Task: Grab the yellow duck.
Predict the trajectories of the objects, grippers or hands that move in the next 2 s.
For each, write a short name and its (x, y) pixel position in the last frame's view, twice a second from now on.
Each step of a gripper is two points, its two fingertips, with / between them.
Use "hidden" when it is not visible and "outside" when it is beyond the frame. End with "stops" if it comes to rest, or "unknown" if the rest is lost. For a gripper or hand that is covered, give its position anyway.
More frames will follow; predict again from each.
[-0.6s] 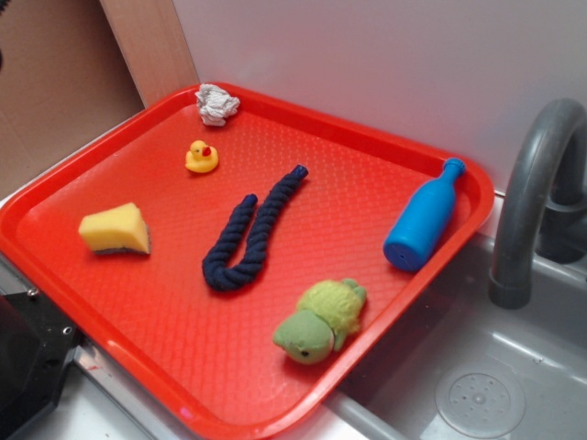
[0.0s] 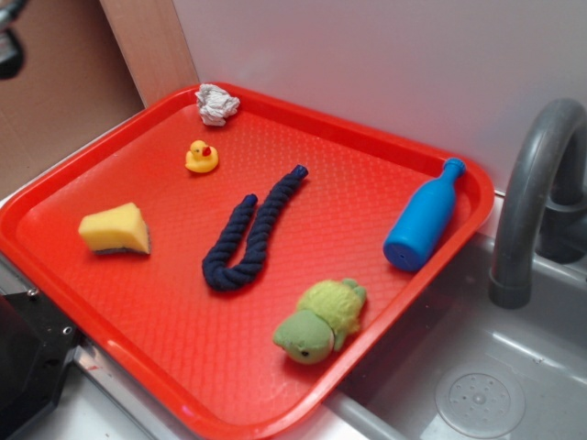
robot's right gripper: outside/(19, 62) (102, 35)/(157, 45) (152, 93)/(203, 113) (174, 135)/(222, 157) (194, 148)/(226, 161)

